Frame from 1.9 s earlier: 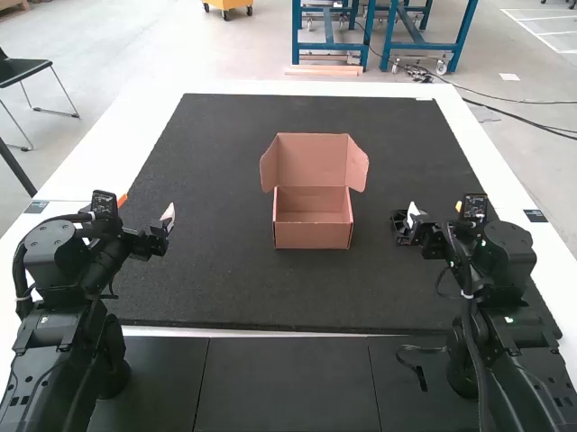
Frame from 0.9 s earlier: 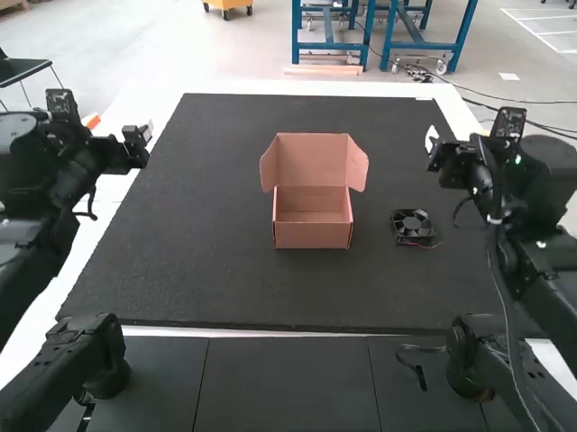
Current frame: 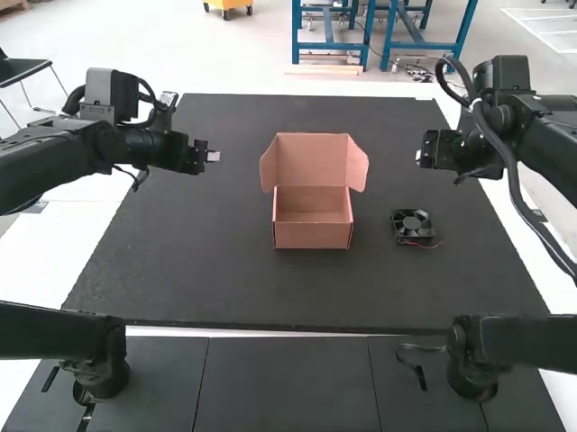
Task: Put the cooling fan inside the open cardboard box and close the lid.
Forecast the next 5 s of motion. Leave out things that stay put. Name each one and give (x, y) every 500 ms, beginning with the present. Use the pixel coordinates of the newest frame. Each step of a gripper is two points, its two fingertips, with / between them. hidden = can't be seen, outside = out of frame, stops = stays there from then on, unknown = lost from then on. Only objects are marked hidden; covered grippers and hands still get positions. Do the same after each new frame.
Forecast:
black cooling fan: (413, 226) (413, 226) (413, 226) (413, 226) (413, 226) (413, 226) (413, 226) (413, 226) (413, 226) (414, 227) (413, 211)
robot's left gripper: (179, 152)/(215, 156) (178, 144)/(213, 154) (191, 133)/(225, 150) (199, 135)/(233, 152) (204, 134)/(237, 153) (203, 135)/(237, 153) (203, 134)/(237, 152) (203, 135)/(238, 152) (203, 135)/(238, 151) (203, 135)/(238, 151) (198, 139)/(234, 154)
robot's right gripper: (422, 163)/(466, 166) (442, 178)/(483, 178) (423, 190)/(460, 189) (427, 210)/(463, 207) (430, 219)/(465, 217) (429, 221)/(463, 219) (425, 226)/(460, 226) (425, 224)/(459, 224) (428, 229)/(455, 229) (430, 230)/(431, 230) (429, 228)/(429, 228)

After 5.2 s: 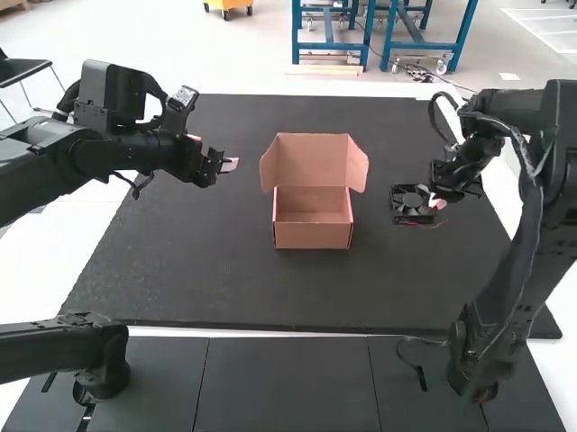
black cooling fan: (412, 203) (399, 208) (368, 210) (333, 210) (310, 219) (299, 230) (304, 226) (308, 209) (304, 201) (305, 199) (308, 198)
robot's left gripper: (196, 146)/(232, 161) (194, 153)/(231, 167) (194, 153)/(231, 164) (194, 148)/(232, 158) (194, 146)/(233, 153) (191, 143)/(230, 151) (187, 141)/(226, 149) stops
robot's right gripper: (433, 207)/(433, 207) (428, 215)/(428, 215) (389, 223)/(389, 223) (354, 218)/(354, 218) (331, 230)/(331, 230) (322, 235)/(322, 235) (326, 227)/(326, 227) (330, 209)/(330, 209) (325, 202)/(325, 202) (327, 196)/(327, 196) (328, 197)/(328, 197)

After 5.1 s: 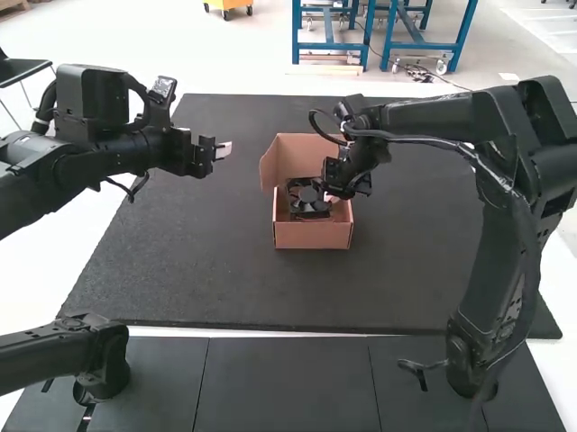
black cooling fan: (308, 198) (308, 203) (307, 204) (308, 212) (308, 217) stops
robot's left gripper: (186, 138)/(226, 147) (184, 136)/(224, 144) (184, 136)/(224, 144) (186, 143)/(225, 152) (195, 155)/(234, 163) (195, 152)/(234, 159) (203, 151)/(241, 159) (208, 150)/(245, 157) (213, 155)/(249, 161) (220, 152)/(255, 156) (228, 155)/(262, 158)
robot's right gripper: (327, 200)/(327, 200) (327, 203)/(327, 203) (326, 205)/(326, 205) (315, 193)/(330, 196) (313, 173)/(338, 175) (337, 158)/(363, 152) (368, 168)/(393, 162) (362, 175)/(386, 168) (359, 176)/(382, 170) stops

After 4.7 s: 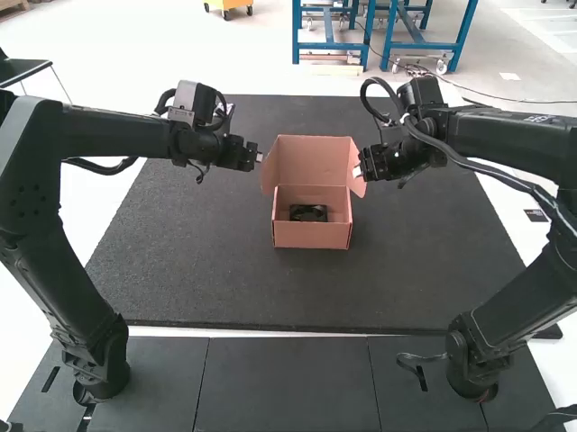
robot's left gripper: (223, 155)/(257, 158) (233, 156)/(267, 159) (241, 159)/(275, 163) (241, 161)/(274, 164) (241, 161)/(274, 164) (241, 161)/(274, 164) (241, 161)/(274, 164) (240, 162)/(273, 165) (244, 170)/(277, 174) (245, 177)/(279, 181) (241, 178)/(275, 182)
robot's right gripper: (356, 175)/(380, 169) (357, 175)/(380, 169) (358, 175)/(378, 170) (362, 168)/(371, 166) (361, 169)/(366, 168) (361, 176)/(362, 176) (358, 172)/(358, 172) (352, 173)/(352, 173) (351, 178)/(351, 178) (353, 184)/(353, 184) (350, 191)/(350, 191)

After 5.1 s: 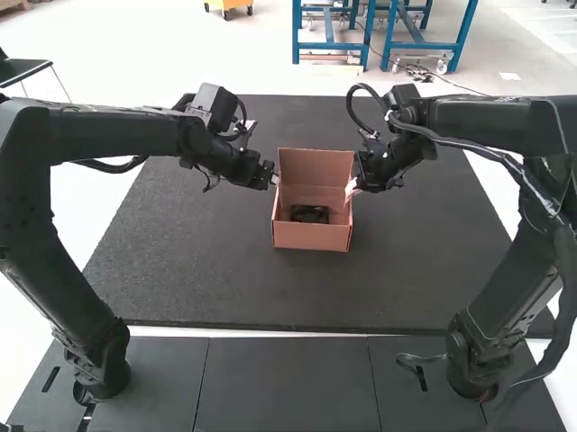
cardboard box with hinged lid: (313, 200) (313, 205) (313, 206) (313, 208) (314, 209) (314, 209) (314, 209) (314, 214) (314, 220) stops
robot's left gripper: (241, 178)/(275, 183) (240, 182)/(274, 186) (236, 191)/(269, 198) (216, 173)/(251, 179) (230, 141)/(266, 147) (239, 145)/(275, 151) (246, 155)/(280, 163) (245, 166)/(279, 175) (247, 188)/(280, 198) (252, 200)/(283, 211) (253, 207)/(285, 218)
robot's right gripper: (348, 193)/(348, 193) (352, 205)/(352, 205) (355, 210)/(355, 210) (344, 208)/(370, 204) (354, 162)/(383, 156) (372, 171)/(403, 163) (374, 167)/(406, 158) (373, 154)/(405, 146) stops

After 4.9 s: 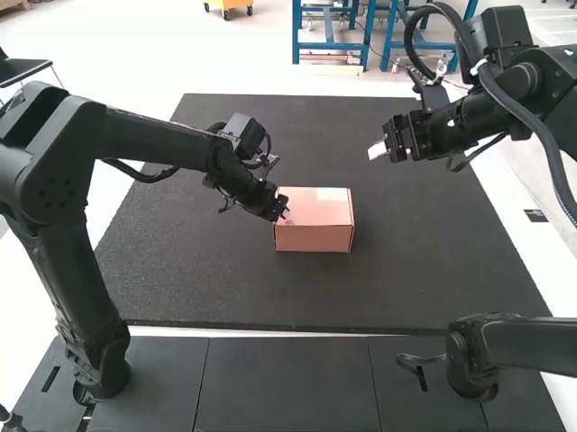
robot's left gripper: (253, 207)/(285, 218) (251, 192)/(285, 200) (228, 169)/(265, 177) (192, 172)/(229, 176) (164, 167)/(202, 169) (143, 174)/(184, 178) (136, 187)/(178, 191) (142, 202)/(183, 205) (125, 204)/(167, 203) (121, 205)/(164, 204) (120, 205)/(164, 204)
robot's right gripper: (374, 154)/(407, 146) (374, 166)/(406, 157) (380, 174)/(413, 163) (385, 143)/(422, 135) (415, 151)/(460, 150) (431, 171)/(478, 171) (417, 192)/(461, 191) (409, 209)/(451, 207) (419, 208)/(462, 208) (432, 208)/(476, 210) (431, 208)/(475, 209)

